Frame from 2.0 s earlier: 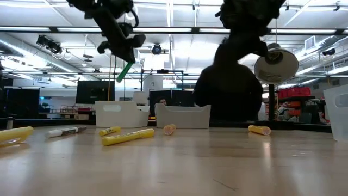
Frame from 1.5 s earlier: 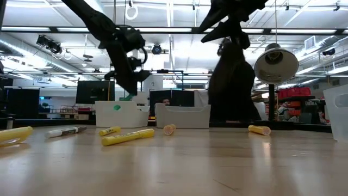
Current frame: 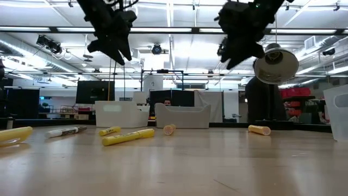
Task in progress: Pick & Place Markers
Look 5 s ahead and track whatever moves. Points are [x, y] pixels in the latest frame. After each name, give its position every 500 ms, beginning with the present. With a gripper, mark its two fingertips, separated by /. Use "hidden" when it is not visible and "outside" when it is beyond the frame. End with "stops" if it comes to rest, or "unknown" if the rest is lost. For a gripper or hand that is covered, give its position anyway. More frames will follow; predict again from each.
yellow highlighter with black print: [110, 131] [110, 131] [110, 131] [110, 131] [108, 131] [111, 124] [141, 68] [171, 9] hidden hidden [277, 1]
robot's left gripper: [124, 65]/[130, 60] [123, 85]/[127, 79] [94, 106]/[99, 100] [101, 128]/[114, 122] [108, 135]/[118, 134] [114, 133]/[117, 133] [153, 74]/[155, 72] outside outside outside [175, 14]/outside
robot's right gripper: [221, 62]/[227, 69] [231, 72]/[243, 80] [190, 69]/[204, 83] [182, 53]/[191, 67] [189, 46]/[196, 61] [212, 35]/[215, 49] [205, 27]/[208, 40] outside/[179, 3] outside/[167, 7] outside outside

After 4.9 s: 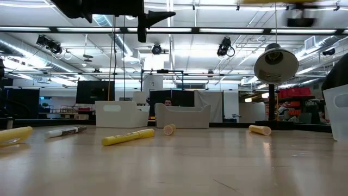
white and black marker: [66, 132] [66, 132] [66, 132] [66, 132] [66, 132] [66, 132] [66, 132] [79, 118] [93, 105] [101, 96] hidden
robot's left gripper: [175, 12]/outside [175, 14]/outside [176, 13]/outside outside outside [71, 37]/[76, 33] [50, 119]/[76, 110] [66, 137]/[82, 134] [75, 134]/[79, 134] [145, 62]/[148, 60] outside
robot's right gripper: [286, 1]/[286, 3] outside outside outside [262, 16]/[265, 23] outside outside outside outside outside/[234, 7] outside

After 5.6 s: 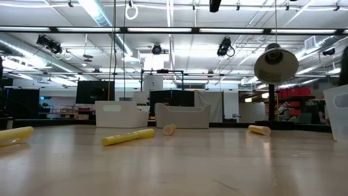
white and black marker: hidden hidden [188, 33] [177, 78] hidden hidden hidden hidden hidden hidden hidden
robot's left gripper: outside outside [130, 35]/[137, 27] [108, 56]/[114, 48] [111, 46]/[115, 38] [112, 45]/[115, 36] [113, 45]/[116, 37] [114, 32]/[116, 26] [112, 10]/[112, 10] outside outside
robot's right gripper: outside outside [194, 32]/[194, 33] [169, 85]/[170, 86] [175, 112]/[176, 112] [176, 109]/[177, 110] [174, 96]/[181, 99] [193, 44]/[196, 47] [240, 31]/[240, 39] [248, 24]/[246, 32] [247, 24]/[246, 31]

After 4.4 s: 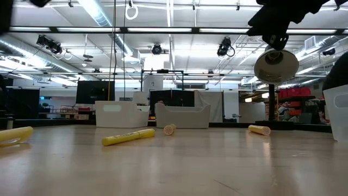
red-tipped marker: hidden hidden hidden hidden hidden [156, 69] [180, 92] [180, 104] hidden hidden hidden
robot's left gripper: [10, 29]/[15, 25] outside outside outside outside [157, 69]/[158, 68] [182, 92]/[182, 92] [175, 109]/[175, 109] [169, 101]/[170, 102] [138, 82]/[142, 80] [45, 87]/[59, 84]
robot's right gripper: [249, 26]/[247, 34] [247, 24]/[246, 31] [246, 25]/[246, 31] [246, 25]/[246, 31] [246, 25]/[245, 32] [240, 29]/[240, 35] [227, 24]/[229, 30] [223, 17]/[225, 23] [223, 18]/[225, 24] [227, 27]/[229, 33] [234, 34]/[236, 44]

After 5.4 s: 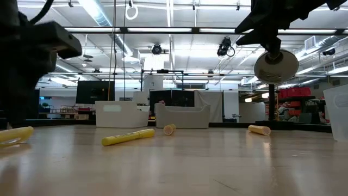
yellow highlighter with clip: [10, 136] [13, 130] [89, 75] [195, 3] [193, 1] [203, 7] hidden hidden hidden hidden hidden
robot's left gripper: outside/[16, 120] [18, 144]/[31, 142] [115, 71]/[119, 69] outside outside outside [189, 10]/outside [188, 14]/[191, 0] [170, 25]/[174, 13] [145, 53]/[148, 45] [149, 55]/[152, 47]
robot's right gripper: [235, 33]/[236, 44] [239, 28]/[239, 40] [231, 14]/[231, 28] outside/[210, 4] outside/[189, 4] [191, 6]/[191, 8] [299, 14]/[299, 16] outside outside outside [232, 82]/[246, 91]

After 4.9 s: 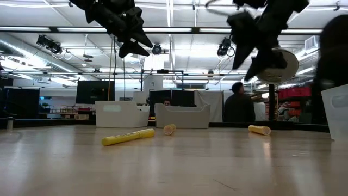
orange-yellow Sharpie highlighter: [259, 130] [259, 130] [276, 130] [295, 131] [305, 133] [306, 133] [258, 112] [197, 36] [187, 9] [185, 3] [185, 3]
robot's left gripper: [149, 55]/[152, 47] [149, 54]/[152, 45] [150, 54]/[152, 45] [150, 54]/[152, 45] [150, 54]/[152, 45] [150, 54]/[153, 45] [149, 53]/[152, 45] [157, 27]/[156, 17] [175, 9]/outside [187, 11]/outside [188, 6]/outside
robot's right gripper: [234, 68]/[244, 79] [236, 116]/[255, 120] [243, 127]/[255, 128] [241, 123]/[254, 125] [275, 118]/[277, 121] [293, 142]/[288, 140] [245, 124]/[246, 124] [185, 26]/[187, 28] outside stops

